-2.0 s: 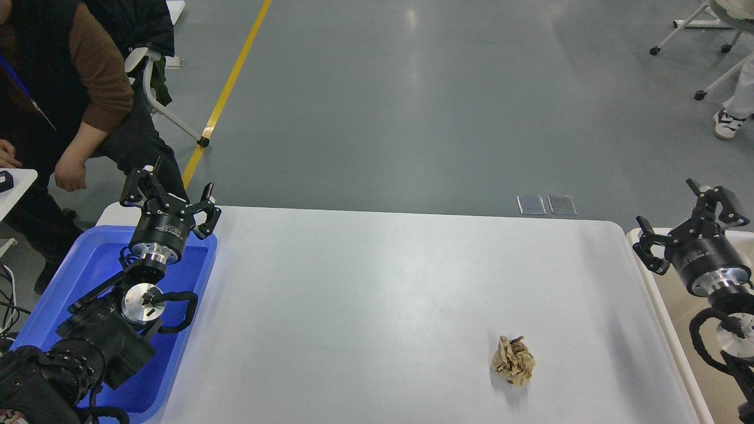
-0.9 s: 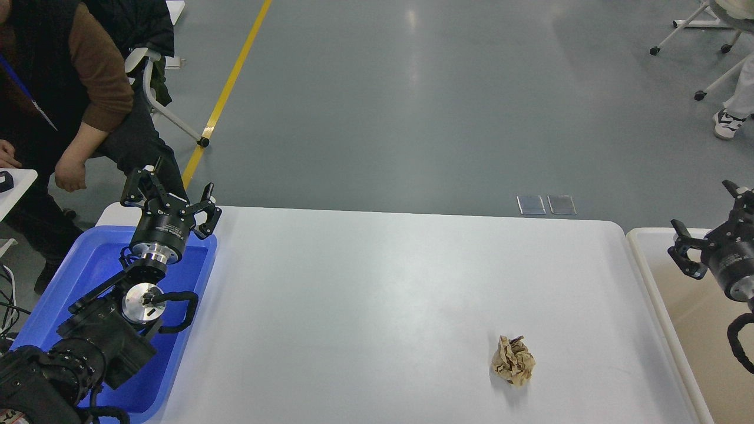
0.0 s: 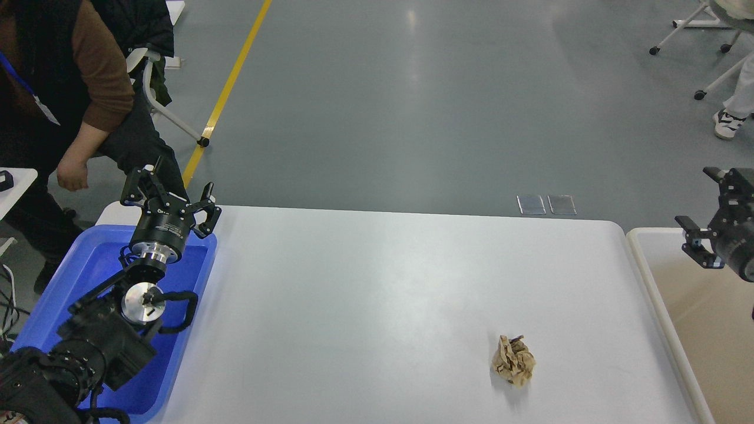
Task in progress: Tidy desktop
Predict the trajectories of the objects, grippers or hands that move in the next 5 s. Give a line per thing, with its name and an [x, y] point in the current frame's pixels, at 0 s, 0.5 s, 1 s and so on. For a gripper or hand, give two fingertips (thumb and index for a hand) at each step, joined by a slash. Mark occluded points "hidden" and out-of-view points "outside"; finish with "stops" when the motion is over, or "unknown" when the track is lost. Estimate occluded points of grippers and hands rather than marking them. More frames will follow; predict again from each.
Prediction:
crumpled brown paper ball: [514, 360] [514, 360] [514, 360] [514, 360] [514, 360] [514, 360] [514, 360] [514, 360] [511, 359] [505, 341] [511, 273]
hand on the left: outside outside outside outside outside [7, 154]/[8, 166] outside [14, 166]/[9, 175] [39, 169]/[30, 175] [32, 164]/[23, 170] [50, 152]/[44, 163]
hand on the right: [86, 185]/[75, 190] [84, 187]/[73, 192] [83, 187]/[72, 192] [83, 186]/[72, 191] [83, 185]/[73, 190] [51, 166]/[40, 173] outside outside [4, 28]/[0, 42] [7, 38]/[11, 55] [18, 38]/[20, 52]
robot's right gripper: [696, 155]/[672, 198] [623, 168]/[646, 200] [547, 226]/[584, 232] [521, 316]/[557, 310] [503, 340]/[539, 332] [490, 341]/[525, 333] [491, 347]/[527, 339] [487, 352]/[519, 345] [500, 347]/[500, 347] [495, 328]/[495, 328] [494, 261]/[494, 261]

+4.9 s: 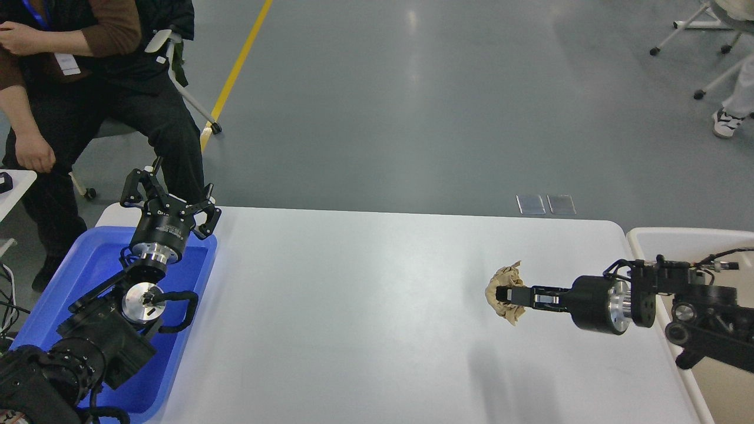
crumpled brown paper ball: [507, 293] [533, 178] [610, 110] hidden hidden [736, 322] [734, 324] hidden hidden hidden hidden
hand on the left: [53, 161]/[46, 172] [33, 105]/[33, 118] outside outside outside outside outside outside outside [87, 94]/[92, 104] [105, 134]/[103, 144]
hand on the right: [0, 26]/[0, 40] [105, 98]/[114, 109] [144, 124]/[152, 135] [148, 125]/[154, 137] [148, 125]/[155, 138] [147, 125]/[155, 138] [147, 125]/[154, 138] [146, 125]/[154, 138] [143, 127]/[151, 139] [136, 131]/[146, 143] [99, 132]/[108, 142]
robot's right gripper: [492, 277]/[492, 277] [507, 165]/[507, 165] [584, 84]/[584, 84] outside outside [753, 272]/[753, 272] [721, 269]/[749, 306] [718, 265]/[748, 305] [738, 214]/outside outside outside

